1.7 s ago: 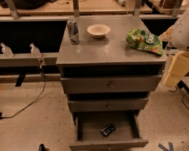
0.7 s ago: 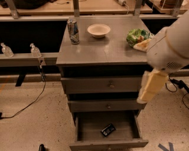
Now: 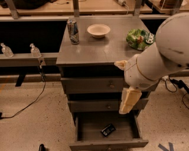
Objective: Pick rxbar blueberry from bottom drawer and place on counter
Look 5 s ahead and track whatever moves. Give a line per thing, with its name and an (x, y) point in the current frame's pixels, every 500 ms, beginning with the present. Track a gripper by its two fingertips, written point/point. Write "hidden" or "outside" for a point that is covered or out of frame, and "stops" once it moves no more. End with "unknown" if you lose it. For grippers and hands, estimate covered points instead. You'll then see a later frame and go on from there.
robot gripper: (115, 63)/(121, 113) (114, 70)/(119, 114) (113, 76)/(116, 116) (113, 77)/(115, 114) (111, 79)/(115, 115) (114, 92)/(118, 127) (118, 107)/(121, 139) (119, 117)/(121, 147) (119, 117)/(120, 146) (121, 114)/(118, 141) (124, 112)/(118, 133)

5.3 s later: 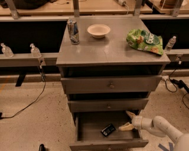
robot gripper: (126, 111)/(119, 128) (125, 113)/(118, 129) (123, 114)/(118, 130) (122, 114)/(117, 130) (123, 111)/(118, 132) (119, 112)/(116, 134) (115, 114)/(114, 136) (113, 115)/(113, 137) (113, 115)/(113, 137) (108, 119)/(108, 133) (106, 124)/(106, 129)

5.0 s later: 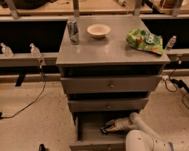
robot gripper: (106, 124)/(106, 129) (106, 125)/(106, 128) (105, 126)/(106, 127) (107, 125)/(107, 129) (109, 119)/(108, 133) (111, 116)/(110, 136) (110, 121)/(109, 133) (110, 121)/(108, 134) (109, 122)/(107, 134) (109, 122)/(107, 133) (108, 123)/(107, 130)

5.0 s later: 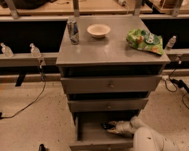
dark blue rxbar snack bar: (108, 127) (111, 126) (117, 124) (127, 124) (134, 126) (138, 128) (142, 127) (148, 116) (150, 113) (148, 109) (149, 100)
robot gripper: (108, 123)/(107, 130) (110, 123)/(109, 130) (116, 120)/(115, 128) (126, 120)/(125, 128) (133, 122)/(131, 130) (138, 123)/(136, 133) (144, 121)/(141, 132) (150, 111)/(148, 123) (152, 107)/(151, 120) (149, 102)/(149, 115) (149, 94)/(150, 107)

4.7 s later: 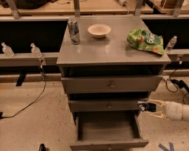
dark blue rxbar snack bar: (147, 107) (150, 97) (151, 88) (150, 82) (148, 77) (142, 75) (130, 72) (117, 68) (111, 64) (107, 59) (103, 54)
robot gripper: (148, 101)/(148, 114) (150, 90)/(151, 103) (149, 82)/(152, 95) (148, 75)/(150, 88) (147, 70)/(148, 83) (140, 68)/(142, 81) (128, 65)/(131, 78) (115, 61)/(119, 74) (110, 56)/(114, 69) (106, 51)/(110, 65) (102, 47)/(107, 60)

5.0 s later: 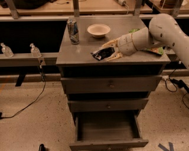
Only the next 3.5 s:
dark blue rxbar snack bar: (103, 54) (103, 52) (102, 51) (102, 51) (101, 53) (102, 56) stops
robot gripper: (102, 47)/(107, 60) (101, 45)/(106, 58) (101, 44)/(105, 57) (101, 44)/(104, 57) (100, 46)/(102, 59) (101, 36)/(107, 67) (103, 32)/(109, 69) (105, 31)/(111, 69)

